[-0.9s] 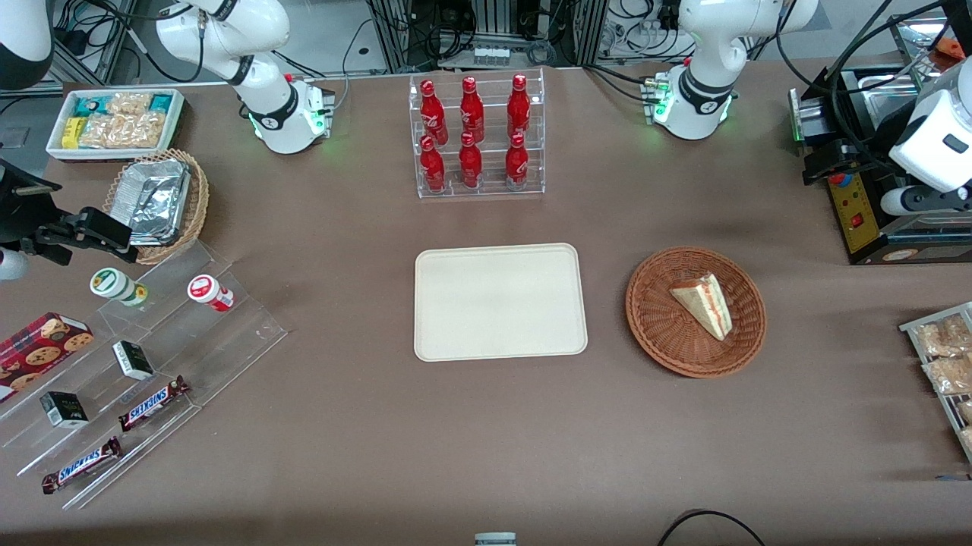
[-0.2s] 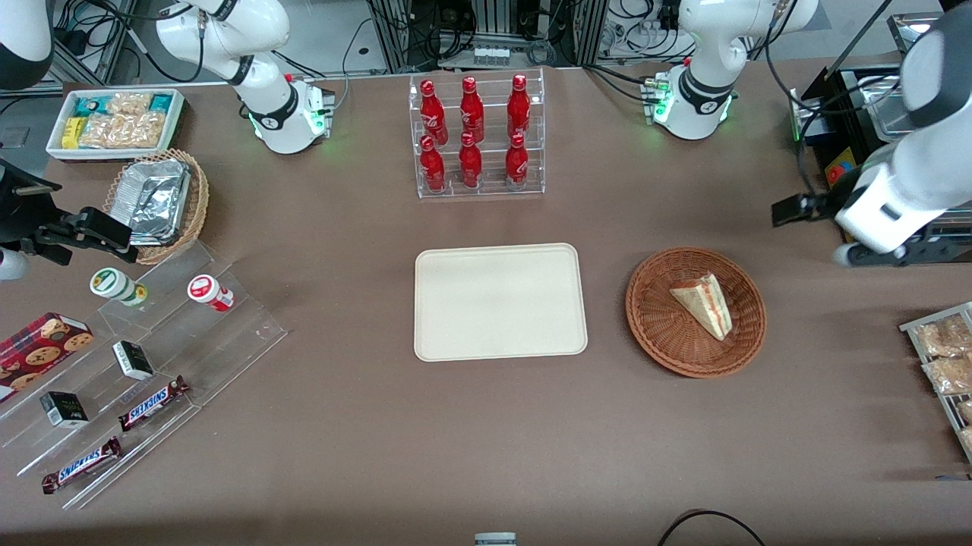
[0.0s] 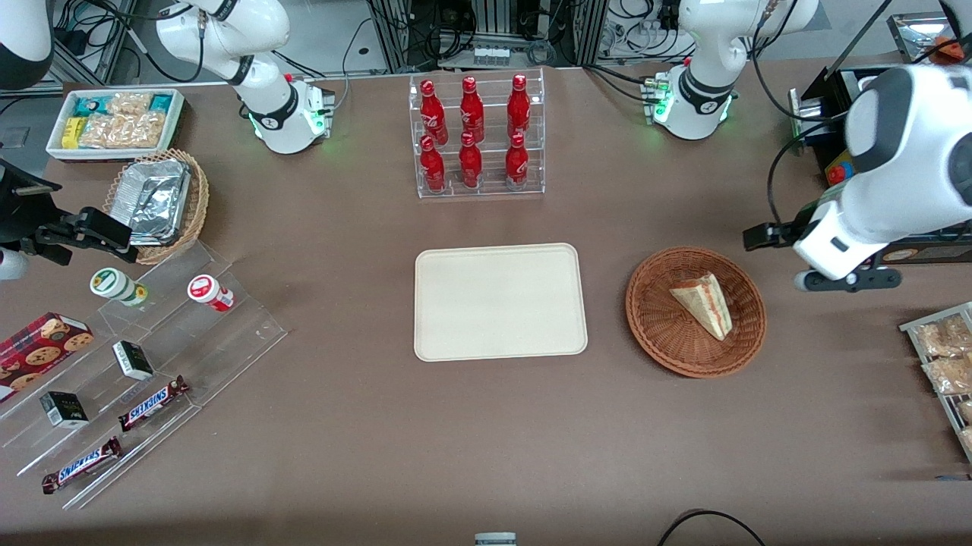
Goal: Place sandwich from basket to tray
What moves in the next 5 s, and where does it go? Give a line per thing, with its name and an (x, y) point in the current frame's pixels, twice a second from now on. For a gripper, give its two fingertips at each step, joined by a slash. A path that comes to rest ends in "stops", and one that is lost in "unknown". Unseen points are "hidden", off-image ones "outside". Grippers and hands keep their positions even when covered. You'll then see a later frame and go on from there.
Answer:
triangular sandwich: (703, 305) (703, 305) (703, 305) (703, 305) (703, 305) (703, 305) (691, 299) (627, 303) (564, 307) (510, 311) (506, 309)
gripper: (751, 245)/(803, 242) (719, 271)/(765, 269) (705, 285)/(745, 272) (695, 298)/(722, 270) (688, 302)/(715, 274) (696, 295)/(706, 286) (686, 282)/(692, 278) (606, 285)/(612, 283) (526, 282)/(532, 280) (499, 289)/(505, 288) (498, 289)/(503, 287)

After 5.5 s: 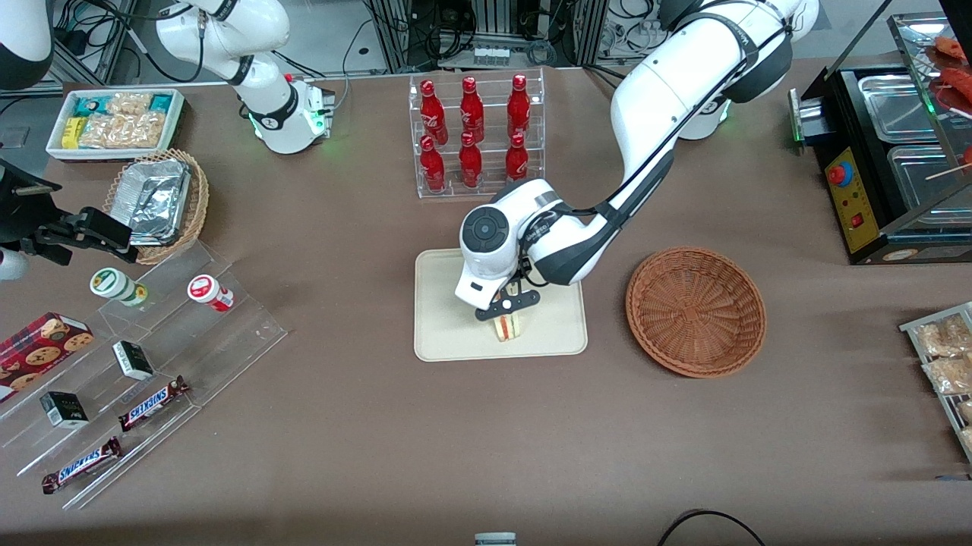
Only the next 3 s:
gripper: (488, 290)/(511, 283) (483, 289)/(525, 275) (541, 287)/(589, 271) (626, 303)/(675, 287) (677, 280)/(730, 266) (735, 229)/(793, 219) (808, 188)/(866, 178)

